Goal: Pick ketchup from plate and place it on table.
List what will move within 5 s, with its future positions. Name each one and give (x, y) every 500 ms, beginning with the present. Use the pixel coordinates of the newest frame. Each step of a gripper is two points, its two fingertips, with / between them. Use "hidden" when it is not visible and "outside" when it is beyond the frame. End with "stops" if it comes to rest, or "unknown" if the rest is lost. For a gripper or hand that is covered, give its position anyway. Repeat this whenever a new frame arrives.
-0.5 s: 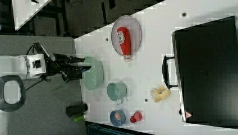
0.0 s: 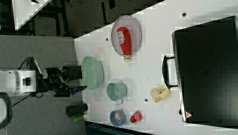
red ketchup bottle: (124, 43) (124, 43) (124, 43) (124, 43) (124, 43) (124, 42) (123, 40) (122, 40) (113, 42) (101, 41) (118, 59)
black robot gripper: (87, 87)/(72, 73) (98, 77)/(87, 68) (109, 68)/(101, 62) (121, 58)/(116, 57) (127, 51)/(122, 50) (130, 46)/(126, 45) (130, 43)/(126, 42) (129, 41)/(126, 41) (120, 44)/(116, 44) (109, 45)/(105, 45) (125, 63)/(121, 63)

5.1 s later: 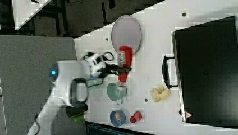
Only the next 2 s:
red ketchup bottle: (124, 65) (136, 74) (144, 81) (145, 82) (145, 83)
black robot gripper: (131, 70)/(127, 69) (142, 79)/(138, 77) (145, 84)/(140, 81) (126, 76)/(117, 68) (112, 70)/(102, 60)

